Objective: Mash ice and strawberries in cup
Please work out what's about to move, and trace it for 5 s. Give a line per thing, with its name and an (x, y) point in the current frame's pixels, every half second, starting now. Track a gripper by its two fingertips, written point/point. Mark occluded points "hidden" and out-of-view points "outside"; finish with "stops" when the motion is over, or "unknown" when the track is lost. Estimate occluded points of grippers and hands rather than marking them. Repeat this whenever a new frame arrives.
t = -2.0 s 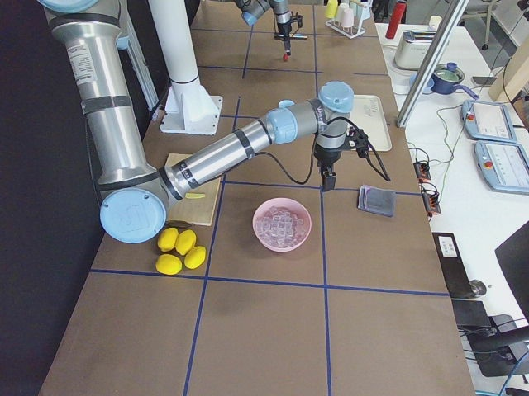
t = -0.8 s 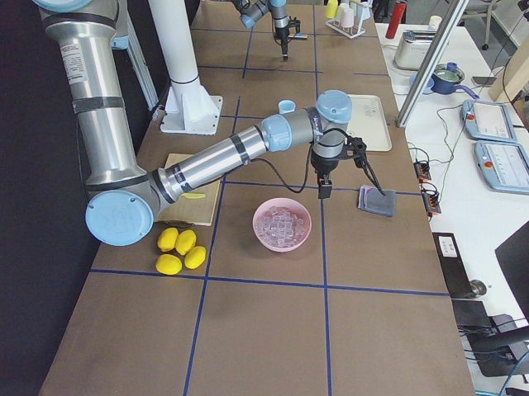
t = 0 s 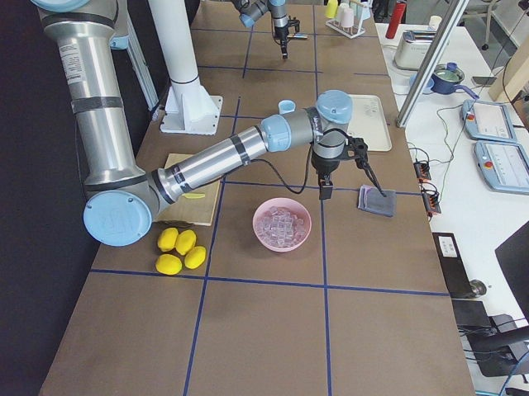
red strawberry: (285, 57) (288, 54) (293, 56) (299, 70) (294, 85) (290, 98) (288, 101) hidden hidden hidden hidden
robot's left gripper: (285, 56)/(285, 59) (283, 50)/(283, 53) (292, 52)/(293, 55) (298, 72)/(299, 75) (293, 91)/(294, 94) (287, 95)/(289, 99) (287, 97)/(288, 100) (287, 93)/(290, 102) (294, 77)/(295, 86) (300, 35)/(299, 44) (299, 7)/(298, 16)
robot's right gripper: (319, 174)/(323, 198) (318, 186)/(323, 210) (304, 215)/(309, 241) (294, 241)/(299, 270) (293, 242)/(297, 272) (293, 242)/(298, 272) (293, 242)/(298, 271) (294, 241)/(298, 271) (295, 241)/(300, 270) stops

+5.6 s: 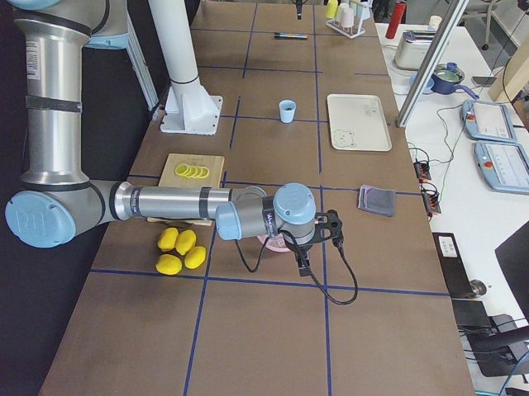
metal muddler with black tip: (291, 36) (291, 36) (291, 36) (291, 36) (291, 36) (291, 36) (291, 36) (290, 36) (301, 26) (313, 16) (320, 24)
robot's left gripper: (299, 13)/(299, 20) (299, 26)/(300, 34) (298, 31)/(299, 39) (299, 32)/(299, 39) (299, 32)/(299, 40) (298, 33)/(299, 40) (299, 36)/(299, 40) (298, 38)/(298, 40) (307, 29)/(307, 31) (323, 15)/(321, 17) (332, 17)/(330, 20)

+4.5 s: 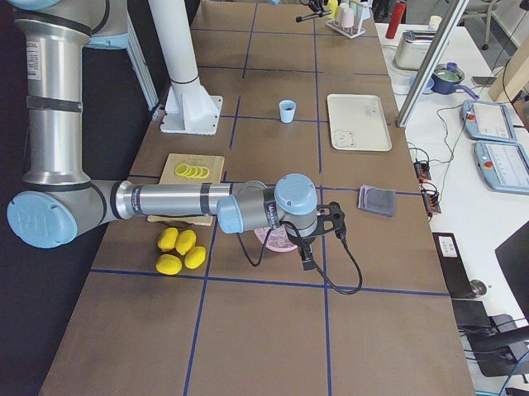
metal muddler with black tip: (313, 16) (320, 24) (318, 31) (314, 39) (309, 47) (304, 56) (302, 63) (301, 70) (300, 77) (299, 82) (298, 85)
robot's left gripper: (323, 14)/(322, 17) (332, 18)/(330, 20) (330, 29)/(326, 30) (320, 31)/(316, 32) (311, 36)/(306, 36) (312, 45)/(307, 44) (309, 53)/(304, 53) (311, 63)/(307, 63) (308, 67)/(304, 68) (307, 73)/(303, 74) (306, 75)/(302, 76)

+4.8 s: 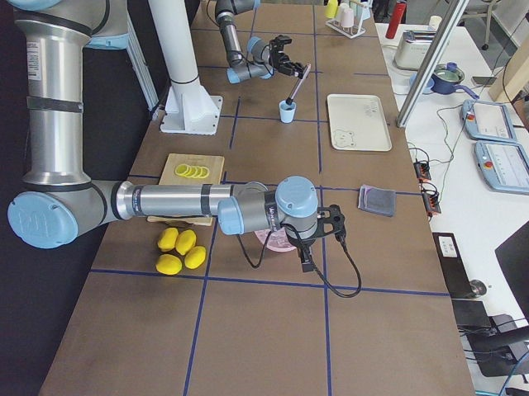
metal muddler with black tip: (298, 84) (297, 87) (296, 91) (295, 92) (296, 87) (298, 80) (303, 63) (303, 55) (298, 55) (294, 49) (291, 38)
robot's left gripper: (306, 74)/(302, 75) (306, 78)/(301, 79) (303, 83)/(299, 84) (303, 84)/(299, 85) (303, 82)/(299, 83) (306, 68)/(301, 69) (312, 48)/(307, 48) (315, 48)/(312, 48) (310, 52)/(308, 53) (306, 45)/(306, 47) (301, 35)/(302, 38)
robot's right gripper: (301, 235)/(307, 264) (302, 235)/(307, 264) (302, 235)/(307, 264) (302, 235)/(307, 264) (302, 235)/(308, 264) (302, 235)/(308, 264) (302, 235)/(308, 264) (303, 234)/(309, 263) (307, 232)/(313, 261) (309, 232)/(316, 261) (310, 231)/(317, 259)

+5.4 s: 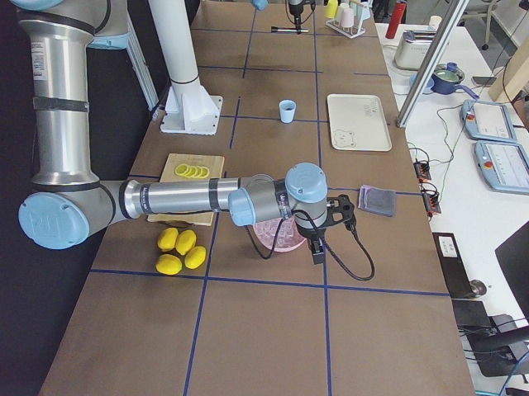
robot's left gripper: (299, 30)/(299, 34) (294, 31)/(294, 35) (293, 35)/(293, 38) (294, 34)/(294, 38) (295, 32)/(295, 37) (297, 26)/(296, 38) (301, 16)/(299, 27) (303, 0)/(300, 9) outside stops

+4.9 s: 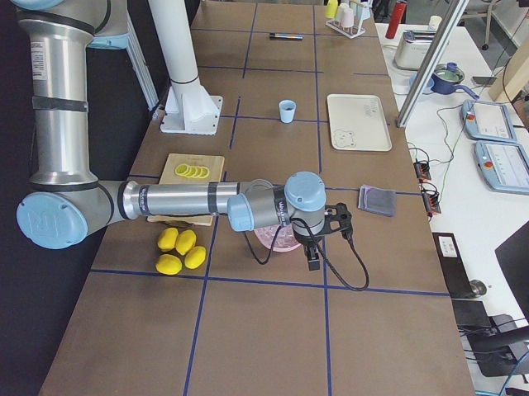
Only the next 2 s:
robot's right gripper: (307, 236)/(313, 264) (304, 246)/(308, 275) stops

